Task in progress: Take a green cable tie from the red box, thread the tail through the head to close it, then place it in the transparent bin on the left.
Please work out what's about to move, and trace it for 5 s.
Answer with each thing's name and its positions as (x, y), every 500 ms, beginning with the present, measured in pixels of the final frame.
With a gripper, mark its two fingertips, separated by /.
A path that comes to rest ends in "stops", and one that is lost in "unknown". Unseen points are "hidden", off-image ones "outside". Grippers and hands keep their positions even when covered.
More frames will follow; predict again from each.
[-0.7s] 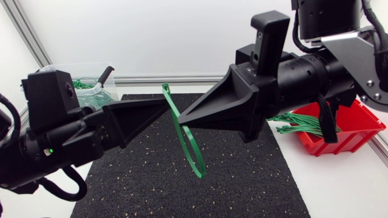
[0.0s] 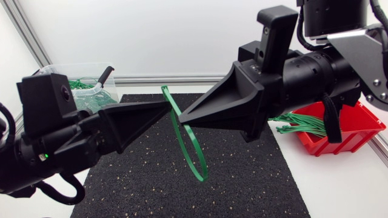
green cable tie: (187, 137) (190, 143) (193, 148) (194, 152) (191, 151) (189, 150) (189, 154) (185, 154) (184, 156) (183, 156) (184, 160)
robot's left gripper: (172, 106)/(172, 106) (177, 114)/(177, 114) (185, 128)/(185, 128) (185, 131)/(185, 131) (183, 130)/(183, 130) (182, 135)/(182, 135) (181, 142)/(182, 142) (179, 141)/(179, 141) (177, 141)/(177, 141) (177, 142)/(177, 142) (179, 145)/(179, 145)
robot's right gripper: (176, 121)/(176, 121) (176, 122)/(176, 122) (179, 121)/(179, 121) (175, 122)/(180, 135) (191, 99)/(196, 128) (185, 109)/(189, 126) (169, 115)/(173, 124) (174, 111)/(177, 117) (170, 114)/(173, 120) (163, 122)/(166, 126) (165, 122)/(165, 122)

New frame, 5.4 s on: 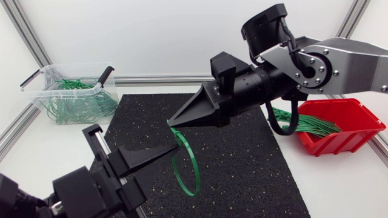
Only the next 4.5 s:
green cable tie: (185, 162) (189, 165) (134, 113) (68, 56) (74, 80) (79, 90) stops
robot's left gripper: (183, 151)/(184, 152) (189, 159)/(189, 159) (131, 106)/(131, 107) (52, 43)/(53, 43) (63, 67)/(64, 67) (41, 66)/(69, 63) (31, 85)/(64, 81) (23, 108)/(60, 105) (28, 125)/(65, 123) (42, 136)/(77, 136)
robot's right gripper: (167, 122)/(167, 122) (169, 121)/(169, 121) (187, 128)/(203, 128) (205, 123)/(227, 118) (211, 128)/(234, 120) (236, 114)/(259, 108) (271, 106)/(299, 102) (296, 113)/(328, 110) (303, 123)/(337, 120) (303, 131)/(338, 129)

